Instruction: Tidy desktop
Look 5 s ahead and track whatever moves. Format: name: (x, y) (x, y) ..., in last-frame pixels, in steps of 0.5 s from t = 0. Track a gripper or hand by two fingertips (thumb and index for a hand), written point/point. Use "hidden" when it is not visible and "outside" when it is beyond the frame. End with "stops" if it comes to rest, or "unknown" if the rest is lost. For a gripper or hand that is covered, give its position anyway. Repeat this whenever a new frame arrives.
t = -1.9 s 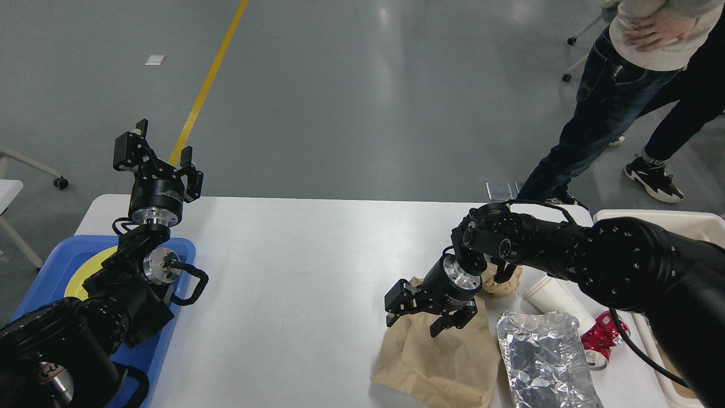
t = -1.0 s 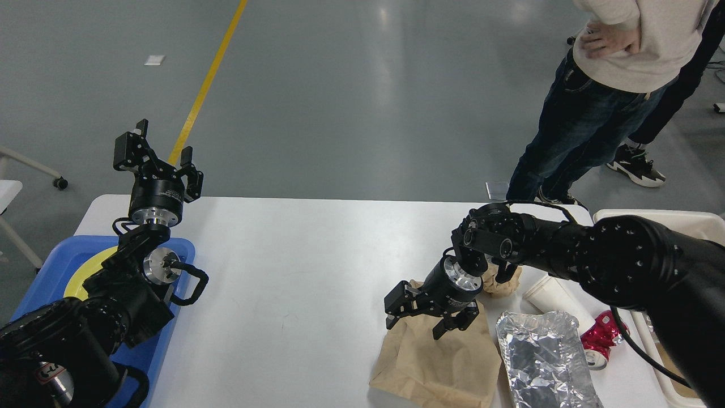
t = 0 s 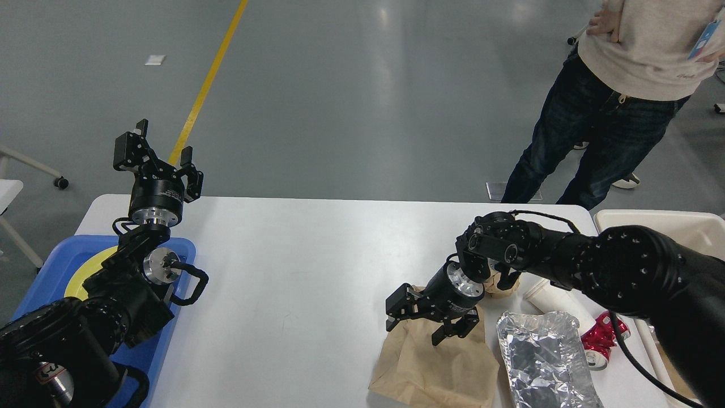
brown paper bag: (436, 356) (442, 360) (440, 354) (466, 291) (555, 215) (654, 269) (674, 312) (665, 322) stops
hand on the left: (599, 14)/(590, 20) (539, 5)/(532, 12) (493, 3)/(486, 10) (461, 7)/(455, 16) (423, 9)/(417, 18) (413, 2)/(406, 10) (442, 0)/(434, 4) outside (462, 0)/(457, 2) (455, 0)/(449, 6) (452, 0)/(444, 7)
hand on the right: (711, 52)/(697, 60) (645, 26)/(631, 35) (590, 16)/(576, 26) (554, 24)/(540, 34) (521, 19)/(509, 28) outside outside outside outside outside outside
robot's right gripper: (388, 330)/(430, 342) (403, 333)/(423, 339) (423, 329)/(423, 329) (454, 257)/(454, 257) (552, 177)/(552, 177) (677, 239)/(677, 239) (706, 244)/outside (682, 221)/outside (563, 134)/(611, 148) (475, 160)/(528, 156) (474, 244)/(518, 244)

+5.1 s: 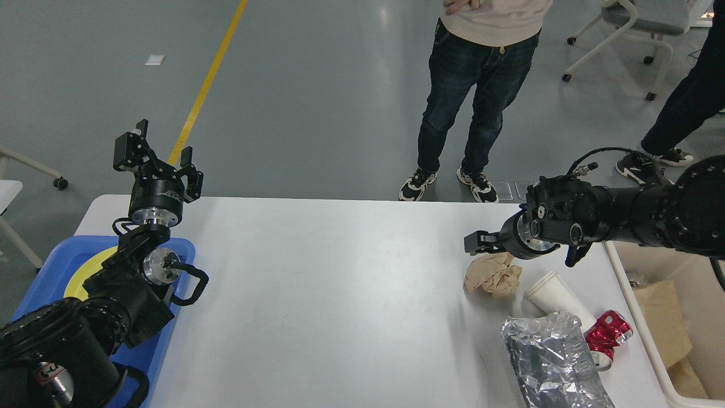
crumpled brown paper ball: (494, 274) (494, 274) (490, 279) (492, 263) (537, 176) (626, 177) (707, 291) (667, 330) (684, 377) stops
hand on the left: (452, 0)/(444, 7) (454, 0)/(447, 6) (457, 0)/(451, 3) outside (495, 0)/(487, 6) (497, 0)/(489, 6) outside outside outside outside outside
robot's right gripper: (472, 250)/(515, 250) (466, 260)/(508, 260) (468, 276)/(492, 276) (476, 269)/(476, 269) (503, 152)/(503, 152) (622, 170)/(622, 170) (684, 275)/outside (674, 277)/outside (607, 213)/(658, 223) (513, 232)/(565, 227) (499, 301)/(550, 292)

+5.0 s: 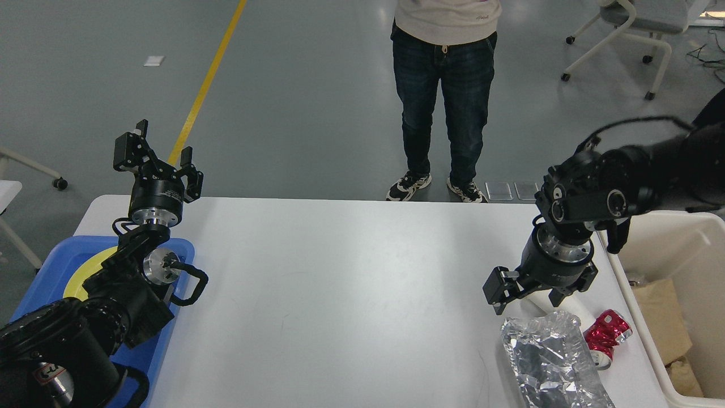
silver foil bag: (555, 365) (555, 365) (555, 365) (553, 356) (574, 300) (614, 249) (701, 213) (711, 285) (678, 344) stops
robot's right gripper: (496, 309)/(548, 301) (492, 362)/(540, 359) (504, 368)/(504, 368) (504, 363)/(504, 363) (514, 327)/(514, 327) (547, 199)/(547, 199) (689, 160)/(689, 160) (692, 230)/outside (647, 228)/(697, 246) (551, 206)/(603, 200) (544, 267)/(590, 249)

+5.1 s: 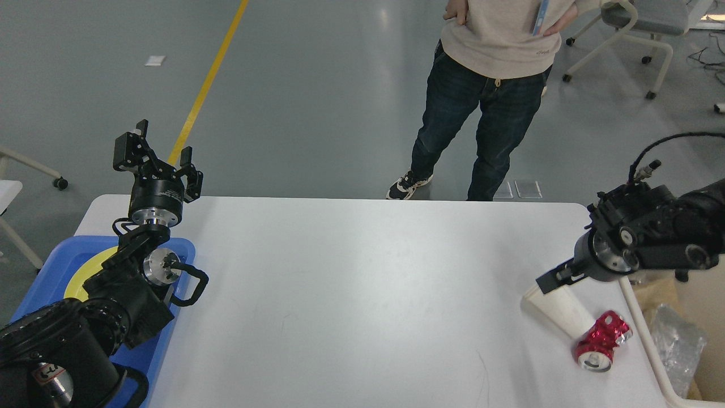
white paper cup: (560, 304) (560, 304) (557, 304) (561, 270) (590, 188) (687, 180) (708, 256) (690, 305) (674, 368) stops
hand on the left: (452, 8)/(445, 17) (464, 10)/(456, 20) (453, 47)/(444, 58) (442, 58)/(433, 69) (470, 56)/(461, 66) (530, 53)/(520, 62) (551, 54)/(540, 62) (555, 57)/(544, 66) (553, 55)/(542, 64) stops
hand on the right: (557, 23)/(544, 34) (575, 35)/(561, 48) (573, 42)/(563, 55) (561, 44)/(551, 59) (594, 54)/(583, 67) (671, 67)/(657, 82) (689, 74)/(673, 89) (692, 79)/(676, 94) (687, 78)/(670, 92) (685, 75)/(668, 89) (683, 73)/(666, 87)
robot's right gripper: (544, 282)/(587, 263) (536, 313)/(574, 292) (554, 300)/(554, 300) (556, 264)/(556, 264) (573, 168)/(573, 168) (687, 174)/(687, 174) (693, 251)/outside (689, 256)/outside (636, 231)/(690, 241) (605, 216)/(668, 222) (611, 278)/(669, 287)

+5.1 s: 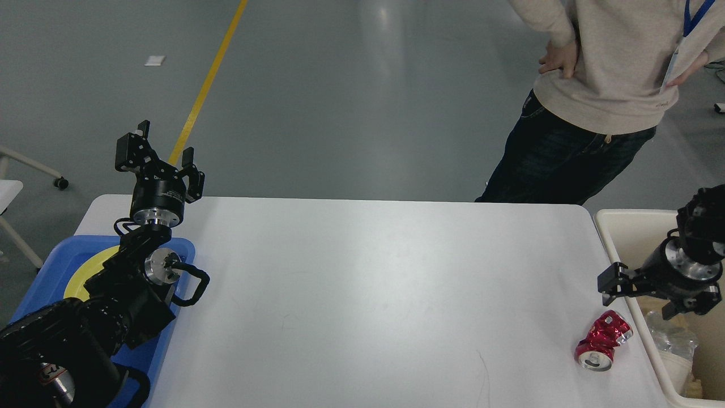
crushed red can: (604, 340) (604, 340) (604, 340) (601, 339) (594, 333) (599, 294) (657, 186) (708, 167) (684, 255) (642, 299) hidden
robot's right gripper: (608, 295)/(663, 306) (587, 318)/(635, 334) (586, 326)/(634, 342) (577, 328)/(623, 343) (593, 337)/(593, 337) (594, 296)/(594, 296) (616, 135)/(616, 135) (724, 163)/(724, 163) (690, 236)/outside (659, 187)/(685, 223) (590, 91)/(567, 129)

